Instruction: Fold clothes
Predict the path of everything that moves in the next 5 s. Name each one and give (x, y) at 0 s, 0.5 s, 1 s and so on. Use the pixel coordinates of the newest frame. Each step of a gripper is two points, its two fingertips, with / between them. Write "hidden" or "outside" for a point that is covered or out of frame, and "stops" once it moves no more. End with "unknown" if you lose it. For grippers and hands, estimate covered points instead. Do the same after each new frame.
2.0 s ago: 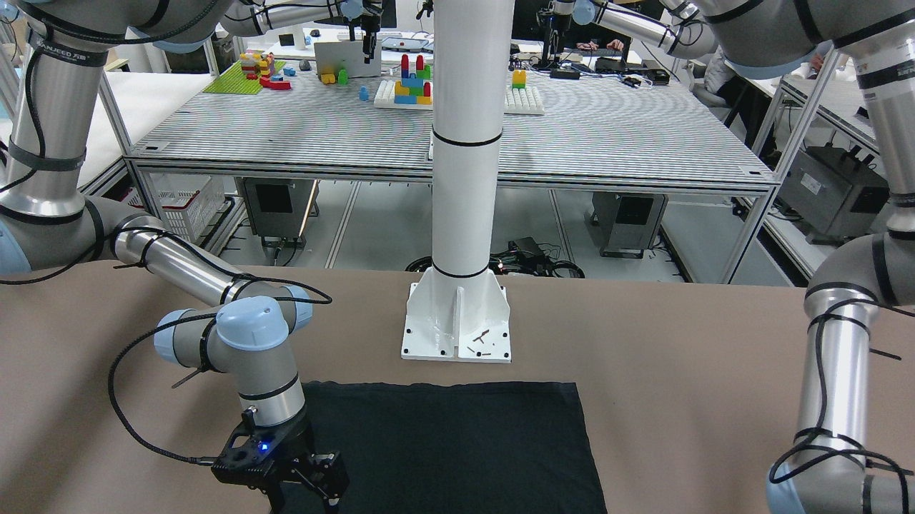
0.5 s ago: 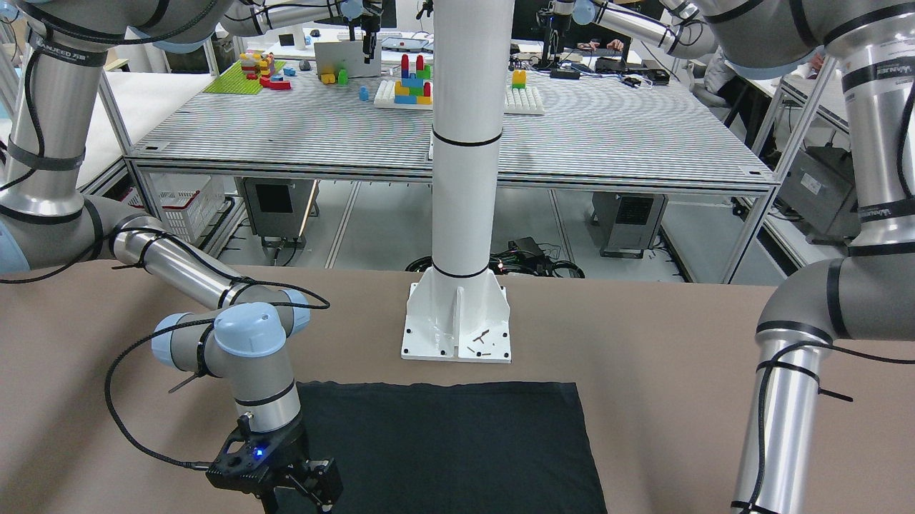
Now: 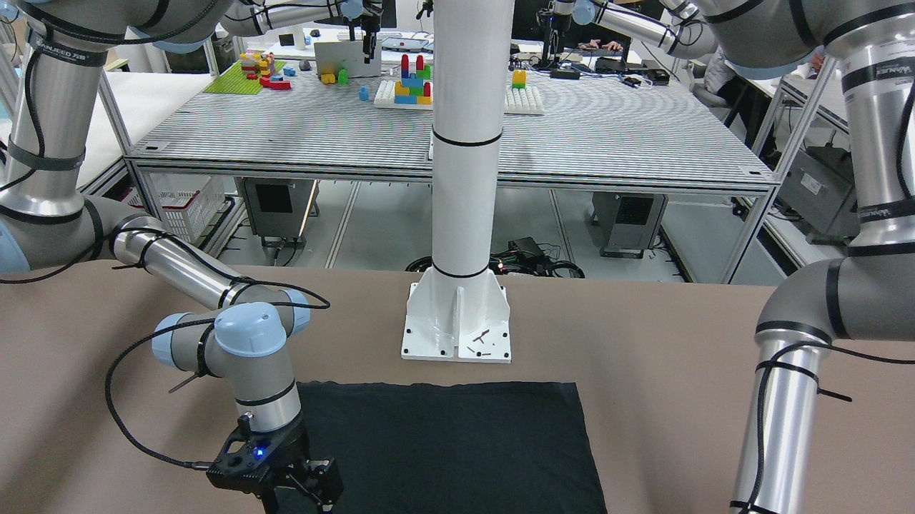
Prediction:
left gripper: (272, 513)/(326, 513) (271, 513)/(326, 513) (271, 513)/(325, 513) (270, 513)/(325, 513) (269, 513)/(323, 513) (267, 513)/(321, 513) (266, 513)/(320, 513) outside outside outside (289, 401)/(315, 414)

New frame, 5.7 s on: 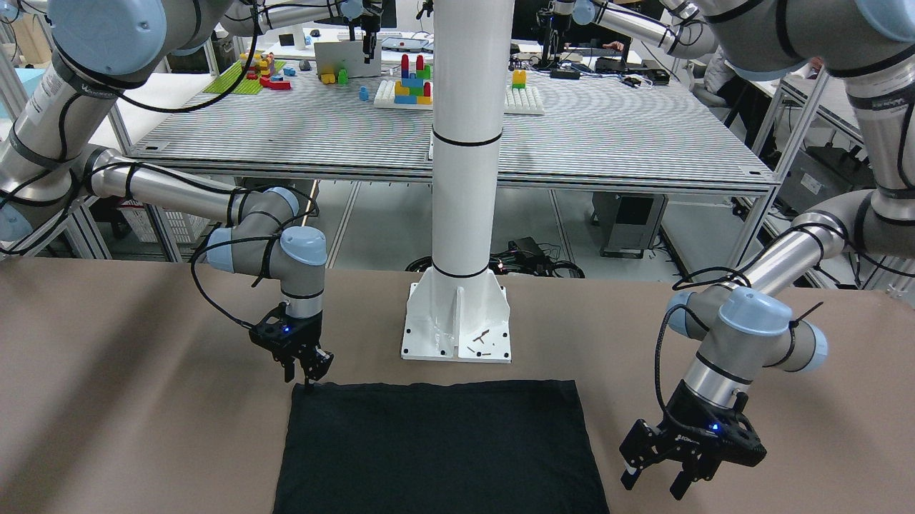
right gripper: (626, 485)/(676, 495) (621, 486)/(671, 496) (616, 487)/(666, 497) (611, 485)/(661, 497) (608, 484)/(658, 496) (605, 483)/(655, 494) (602, 482)/(653, 494) stops

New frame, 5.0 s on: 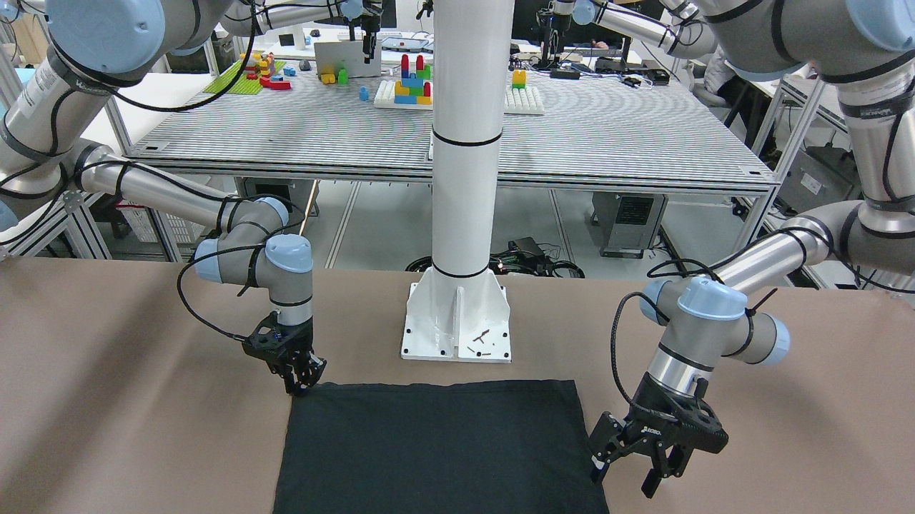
left gripper: (292, 393)/(300, 395) (294, 379)/(300, 381) (296, 365)/(300, 366) (297, 359)/(301, 361) (297, 356)/(302, 357) (299, 357)/(303, 358) (300, 358)/(305, 360) (302, 360)/(306, 361) (302, 360)/(306, 361) (302, 359)/(306, 360) (305, 353)/(309, 353)
right gripper: (596, 480)/(646, 495) (596, 469)/(642, 480) (595, 458)/(638, 465) (580, 424)/(620, 430) (563, 386)/(599, 392) (561, 381)/(591, 386) (560, 377)/(584, 382) (559, 374)/(577, 378) (562, 375)/(573, 378) (565, 373)/(569, 374) (566, 357)/(571, 359)

